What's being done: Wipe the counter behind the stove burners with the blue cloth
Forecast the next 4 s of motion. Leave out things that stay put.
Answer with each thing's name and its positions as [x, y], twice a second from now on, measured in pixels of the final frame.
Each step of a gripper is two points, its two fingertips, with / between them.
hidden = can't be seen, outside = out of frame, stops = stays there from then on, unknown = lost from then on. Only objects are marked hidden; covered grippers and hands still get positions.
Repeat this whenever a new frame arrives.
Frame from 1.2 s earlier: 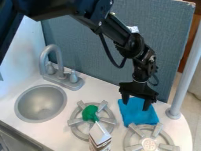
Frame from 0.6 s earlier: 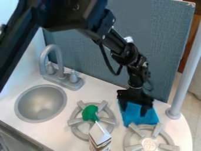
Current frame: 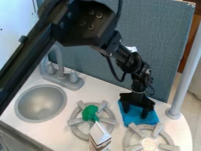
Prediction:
blue cloth: [138, 112] [138, 108] [125, 98] [106, 91] [94, 88] [96, 92] [113, 96] [121, 101] [128, 106]
black robot gripper: [126, 113]/[143, 118] [127, 109]/[143, 114] [115, 100]/[131, 102] [95, 94]/[111, 95] [83, 91]/[99, 91] [85, 97]/[102, 96] [103, 94]/[121, 96] [113, 102]/[131, 103] [122, 110]/[140, 110]

